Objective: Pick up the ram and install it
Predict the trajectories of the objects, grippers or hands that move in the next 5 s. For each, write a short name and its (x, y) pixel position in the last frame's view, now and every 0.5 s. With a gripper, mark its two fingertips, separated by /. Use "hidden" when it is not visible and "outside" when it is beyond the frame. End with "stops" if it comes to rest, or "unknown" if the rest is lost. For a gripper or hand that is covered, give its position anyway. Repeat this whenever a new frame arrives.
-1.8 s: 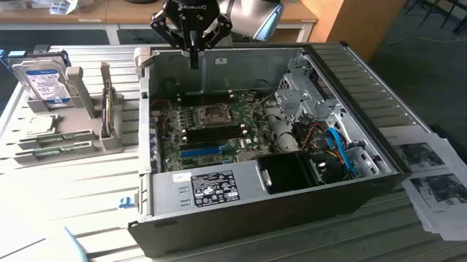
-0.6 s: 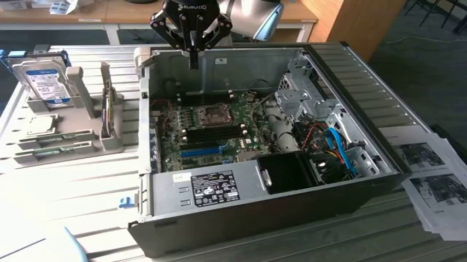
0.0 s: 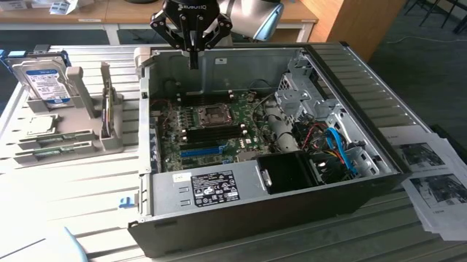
black two-finger robot gripper: (192, 69)/(196, 69) (189, 69)/(193, 69) (183, 69)/(187, 69) (175, 70)/(180, 70) (165, 71)/(169, 70) (155, 71)/(159, 71) (144, 72)/(149, 71) (134, 72)/(138, 72) (123, 73)/(128, 72) (113, 73)/(117, 73) (102, 74)/(107, 73)

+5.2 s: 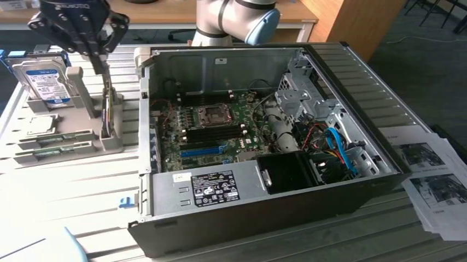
black two-finger robot gripper: (98, 74)/(103, 74) (86, 75)/(91, 74) (75, 76)/(80, 75) (62, 77)/(68, 76) (48, 78)/(54, 77) (37, 78)/(43, 77) (27, 79)/(34, 78) (17, 80)/(24, 78) (8, 80)/(14, 79) (0, 81)/(7, 79) (1, 80)/(8, 78)

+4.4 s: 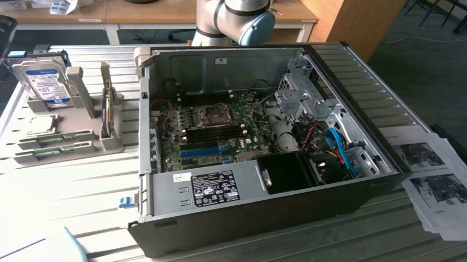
black two-finger robot gripper: (0, 81)/(7, 79) (1, 80)/(7, 79) (2, 79)/(8, 78) (3, 79)/(9, 77) (4, 78)/(10, 76) (6, 75)/(13, 74) (8, 73)/(14, 71) (9, 71)/(16, 69) (11, 69)/(18, 67) stops

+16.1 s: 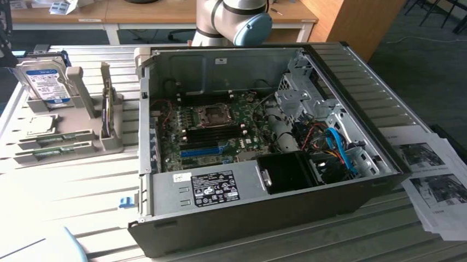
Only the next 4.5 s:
black two-finger robot gripper: (12, 68)/(15, 65) (12, 68)/(15, 65) (12, 68)/(15, 65) (12, 68)/(15, 65) (12, 68)/(15, 65) (12, 68)/(15, 65) (12, 69)/(15, 66) (14, 72)/(17, 69) (17, 77)/(19, 74) (19, 81)/(22, 77)

